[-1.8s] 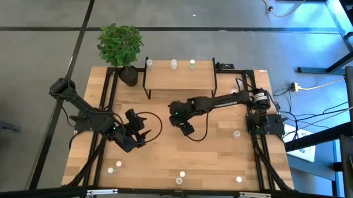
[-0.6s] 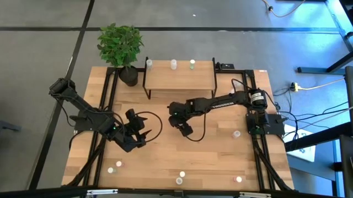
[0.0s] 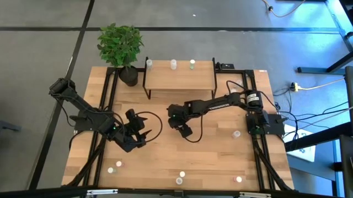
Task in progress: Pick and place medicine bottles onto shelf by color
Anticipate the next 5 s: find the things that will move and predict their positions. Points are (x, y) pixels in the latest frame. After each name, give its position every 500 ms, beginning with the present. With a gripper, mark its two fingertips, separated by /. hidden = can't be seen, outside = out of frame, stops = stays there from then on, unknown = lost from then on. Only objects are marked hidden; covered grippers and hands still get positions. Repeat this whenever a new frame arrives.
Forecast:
robot's left gripper: (148, 120)/(152, 130) (148, 120)/(152, 130) (148, 120)/(152, 130) (148, 120)/(152, 130) (148, 120)/(152, 130) (148, 120)/(152, 130) (147, 119)/(151, 130) (148, 114)/(153, 124) (148, 114)/(153, 123) (148, 110)/(154, 119) (148, 110)/(154, 119)
robot's right gripper: (176, 130)/(172, 121) (176, 128)/(173, 121) (176, 127)/(174, 122) (175, 127)/(173, 122) (175, 127)/(173, 122) (174, 125)/(173, 122) (181, 118)/(180, 114) (191, 94)/(192, 90) (201, 74)/(203, 71) (204, 68)/(207, 66) (204, 67)/(207, 64)

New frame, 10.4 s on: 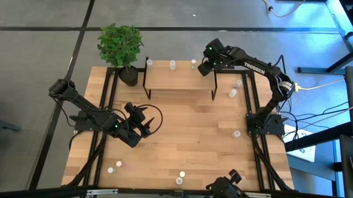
robot's left gripper: (148, 108)/(154, 117) (148, 108)/(154, 117) (148, 108)/(154, 117) (148, 109)/(154, 118) (148, 109)/(154, 118) (148, 113)/(154, 123) (149, 118)/(153, 128) (149, 118)/(153, 128) (149, 116)/(153, 126) (152, 118)/(155, 128) (153, 119)/(156, 129)
robot's right gripper: (205, 67)/(208, 64) (204, 68)/(209, 64) (203, 68)/(209, 63) (204, 64)/(210, 59) (204, 57)/(210, 52) (200, 72)/(203, 64) (205, 102)/(206, 92) (222, 114)/(225, 105) (234, 121)/(242, 117) (234, 132)/(242, 129) (234, 135)/(242, 131)

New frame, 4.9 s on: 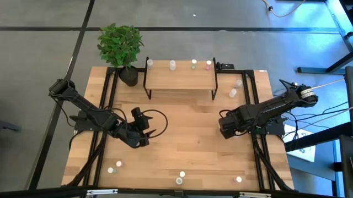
translucent white bottle: (236, 135) (236, 135) (236, 135) (236, 135) (236, 135) (236, 134) hidden hidden hidden (176, 118) (176, 118)
robot's right gripper: (234, 134)/(241, 130) (235, 135)/(243, 132) (234, 135)/(242, 131) (235, 135)/(242, 132) (233, 137)/(240, 135) (233, 137)/(238, 135) (222, 132)/(226, 130) (208, 124)/(211, 120) (188, 119)/(189, 114) (181, 120)/(182, 115) (179, 122)/(180, 117)

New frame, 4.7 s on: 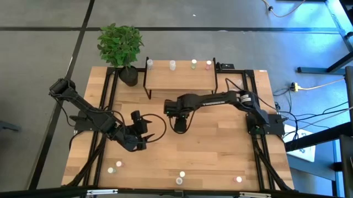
robot's left gripper: (152, 123)/(155, 134) (152, 123)/(155, 134) (152, 123)/(155, 134) (152, 123)/(155, 134) (152, 123)/(155, 134) (152, 123)/(154, 134) (152, 121)/(155, 131) (155, 117)/(158, 127) (166, 117)/(166, 128) (170, 113)/(171, 123) (176, 114)/(177, 123)
robot's right gripper: (180, 121)/(180, 116) (179, 122)/(180, 117) (179, 123)/(179, 117) (178, 122)/(178, 117) (178, 123)/(178, 116) (177, 122)/(178, 114) (189, 116)/(190, 107) (197, 126)/(198, 116) (199, 129)/(198, 119) (197, 126)/(196, 116) (197, 126)/(196, 116)

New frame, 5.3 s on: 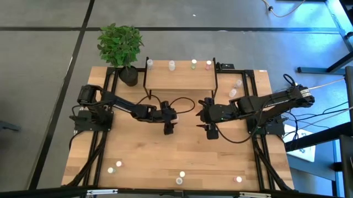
translucent white bottle: (176, 119) (176, 119) (176, 119) (176, 119) (173, 116) (165, 103) (157, 85) (153, 79) (152, 77) stops
robot's left gripper: (175, 114)/(177, 123) (176, 114)/(177, 123) (176, 115)/(177, 121) (176, 116)/(177, 121) (177, 118)/(177, 123) (167, 100)/(169, 104) (154, 77)/(157, 81) (149, 73)/(153, 76) stops
robot's right gripper: (197, 126)/(196, 116) (197, 126)/(196, 116) (197, 126)/(196, 116) (197, 126)/(196, 116) (196, 122)/(196, 112) (195, 114)/(197, 105) stops

